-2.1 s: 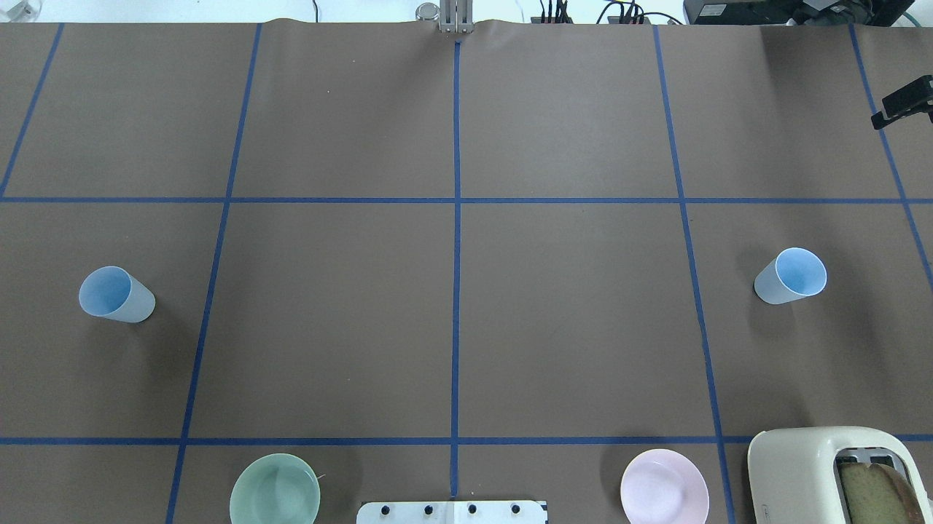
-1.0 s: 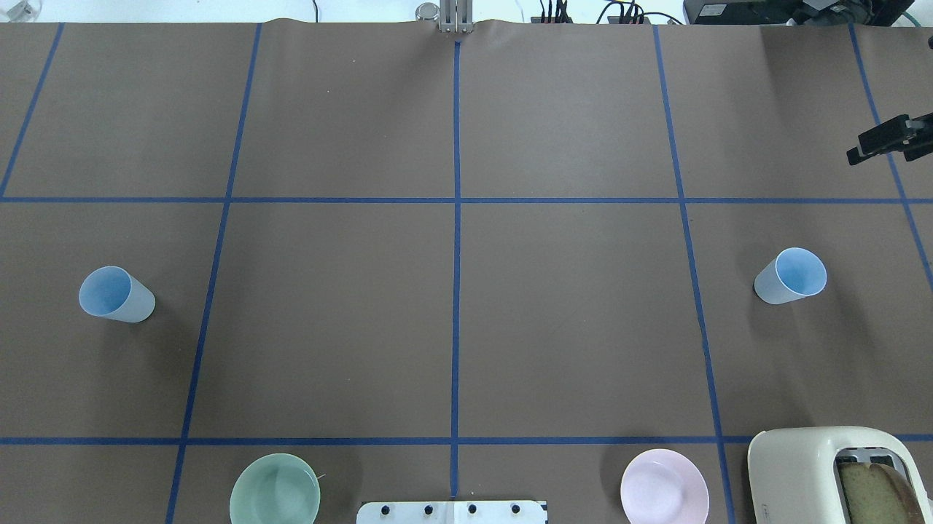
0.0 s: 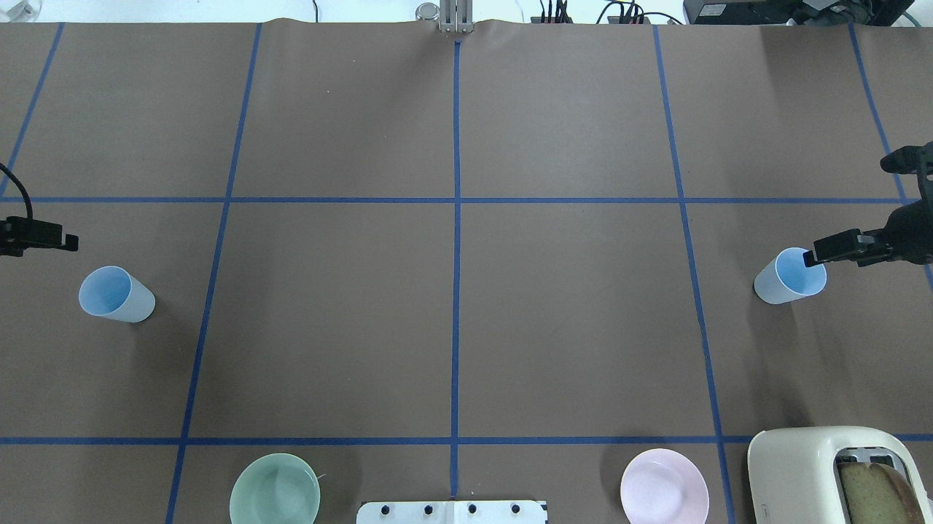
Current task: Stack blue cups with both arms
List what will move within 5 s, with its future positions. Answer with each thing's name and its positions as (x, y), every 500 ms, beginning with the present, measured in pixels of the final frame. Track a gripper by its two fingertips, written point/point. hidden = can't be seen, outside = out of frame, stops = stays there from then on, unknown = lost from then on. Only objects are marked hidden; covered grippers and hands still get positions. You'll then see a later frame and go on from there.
light blue cup: (117, 294) (117, 294) (117, 294) (117, 294) (117, 294) (117, 294) (117, 294) (124, 297) (150, 288) (201, 270) (257, 250)
robot's left gripper: (23, 248)/(74, 243) (47, 265)/(99, 262) (53, 275)/(105, 274) (56, 285)/(108, 284) (62, 291)/(112, 292) (69, 292)/(112, 293) (89, 295)/(105, 295) (102, 297)/(104, 297) (125, 292)/(127, 292) (182, 259)/(184, 259) (233, 251)/(235, 250)

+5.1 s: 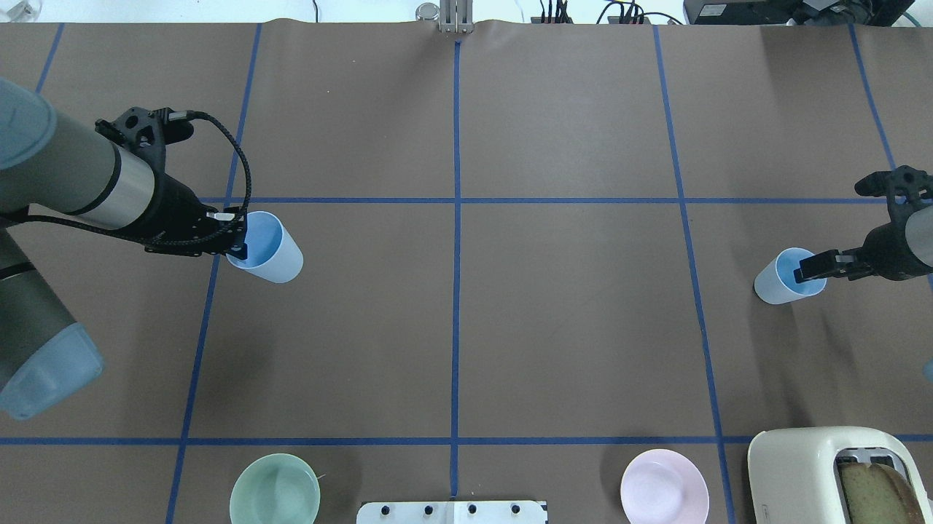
light blue cup: (265, 247) (291, 253) (332, 264) (394, 280) (434, 285) (450, 278) stops
light blue cup: (790, 275) (788, 274) (766, 258) (721, 215) (673, 162) (647, 135) (645, 132) (644, 130) (644, 130) (632, 128) (584, 127)
robot's left gripper: (241, 252)/(243, 251) (266, 258)/(268, 257) (307, 269)/(309, 269) (372, 287)/(374, 287) (410, 286)/(411, 286) (427, 280)/(429, 279) (429, 280)/(430, 280) (429, 284)/(431, 284) (425, 287)/(439, 284) (401, 288)/(449, 279) (325, 238)/(386, 232)
robot's right gripper: (797, 277)/(847, 274) (800, 276)/(824, 275) (787, 260)/(789, 260) (742, 215)/(743, 215) (691, 160)/(693, 160) (670, 135)/(672, 135) (668, 131)/(670, 131) (667, 130)/(669, 131) (668, 130)/(670, 130) (663, 126)/(665, 127) (611, 129)/(612, 129)

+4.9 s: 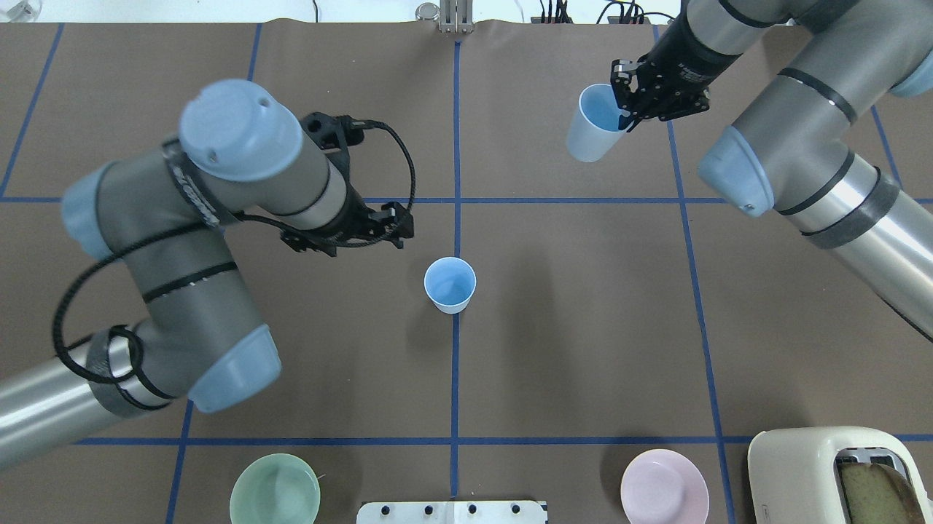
light blue cup: (596, 122) (512, 153) (453, 187) (432, 216) (436, 225) (443, 241) (445, 259) (446, 267) (449, 271) (451, 275) (449, 282)
robot's left gripper: (339, 250)/(399, 243) (213, 176)/(274, 175) (93, 134)/(154, 142) (46, 115)/(102, 123) (1, 127)/(53, 133) outside/(21, 155) stops
robot's right gripper: (622, 126)/(624, 126) (538, 157)/(540, 158) (476, 194)/(478, 195) (455, 222)/(457, 223) (459, 229)/(461, 230) (471, 248)/(473, 249) (468, 268)/(470, 269) (469, 274)/(471, 275) (474, 276)/(476, 277) (475, 277)/(478, 277) (463, 270)/(492, 277)

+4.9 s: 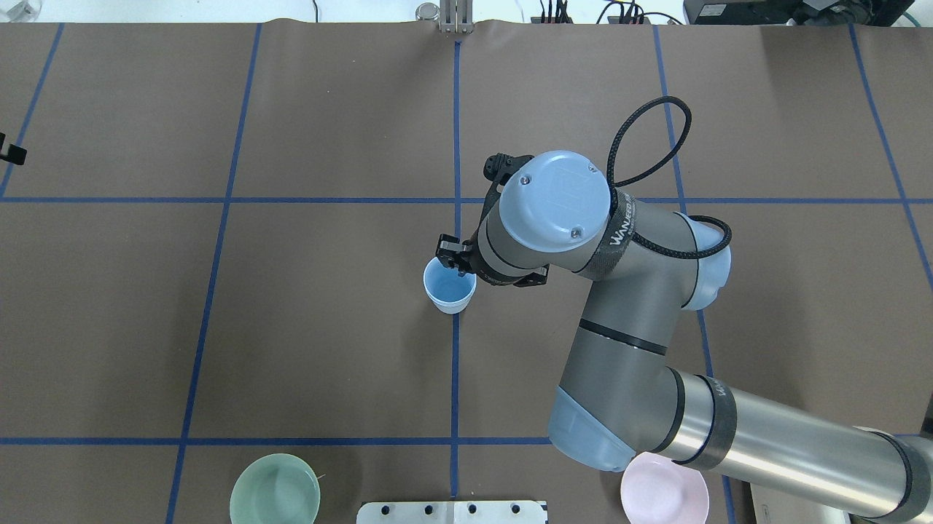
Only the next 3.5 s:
robot's left gripper: outside/(20, 157) outside/(19, 157) outside outside outside outside outside outside
robot's right gripper: (466, 271)/(489, 277) (464, 224)/(524, 241) (605, 128)/(665, 134) (755, 88)/(812, 84) (868, 104)/(922, 97) (899, 114)/outside (896, 107)/outside (897, 106)/outside

